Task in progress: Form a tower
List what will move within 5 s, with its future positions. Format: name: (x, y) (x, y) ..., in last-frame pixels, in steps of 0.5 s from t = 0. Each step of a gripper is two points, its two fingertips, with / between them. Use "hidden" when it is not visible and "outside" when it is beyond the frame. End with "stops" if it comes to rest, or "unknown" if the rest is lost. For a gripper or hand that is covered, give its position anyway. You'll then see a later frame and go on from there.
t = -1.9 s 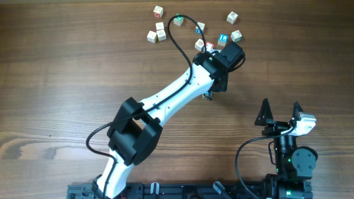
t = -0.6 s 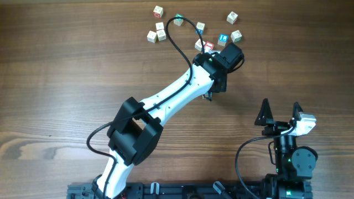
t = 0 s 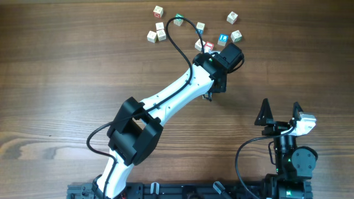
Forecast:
robot's left gripper: (205, 84)/(212, 84) (204, 84)/(213, 85) (195, 83)/(222, 85) (203, 59)/(232, 64) (184, 27)/(215, 30) (192, 43)/(221, 47) (198, 76)/(224, 81) (196, 86)/(221, 91) (196, 88)/(220, 93) (197, 87)/(222, 91) (195, 90)/(220, 94)

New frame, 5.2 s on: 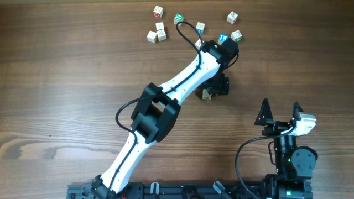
robot's left gripper: (195, 90)/(220, 93) (202, 92)/(215, 94) (204, 93)/(212, 94) (203, 93)/(214, 94) (205, 93)/(212, 94) (204, 93)/(212, 94) (201, 94)/(215, 95) (198, 94)/(219, 97) (196, 94)/(220, 97) (197, 87)/(223, 91) (140, 28)/(174, 21)
robot's right gripper: (266, 100)/(294, 102) (266, 100)/(294, 102) (266, 100)/(294, 102) (266, 100)/(294, 102) (266, 100)/(294, 102) (266, 100)/(294, 102) (266, 100)/(294, 102) (266, 100)/(294, 102) (266, 100)/(294, 102) (266, 100)/(294, 102) (263, 99)/(283, 102)

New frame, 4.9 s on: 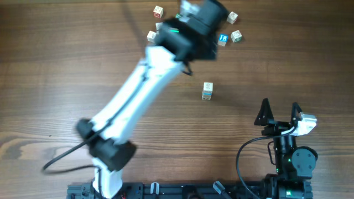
robot's left gripper: (175, 46)/(207, 48) (46, 25)/outside (45, 34)/(73, 8) (45, 37)/(74, 11) (46, 42)/(75, 17) stops
robot's right gripper: (265, 99)/(293, 103) (255, 100)/(263, 102) (236, 60)/(262, 57) (203, 84)/(216, 60) (210, 82)/(211, 53) (207, 102)/(205, 77) (207, 104)/(206, 81) (206, 102)/(206, 88) stops

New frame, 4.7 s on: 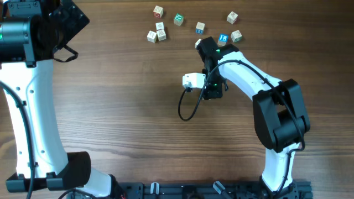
robot's right gripper: (206, 98)/(206, 92) (206, 101)/(206, 88) (207, 102)/(206, 86) (208, 104)/(207, 83) (210, 101)/(211, 75) (194, 18)/(222, 11) (199, 53)/(227, 62) (190, 77)/(217, 82) (194, 80)/(219, 84) (196, 90)/(219, 92) (198, 89)/(215, 91)

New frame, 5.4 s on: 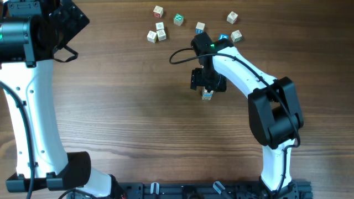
robot's right gripper: (196, 89)/(216, 90) (200, 91)/(215, 92) (203, 92)/(210, 92) (205, 93)/(211, 94) (206, 88)/(212, 88) (204, 89)/(210, 89) (199, 89)/(213, 90) (200, 91)/(214, 92) (204, 92)/(211, 92) stops

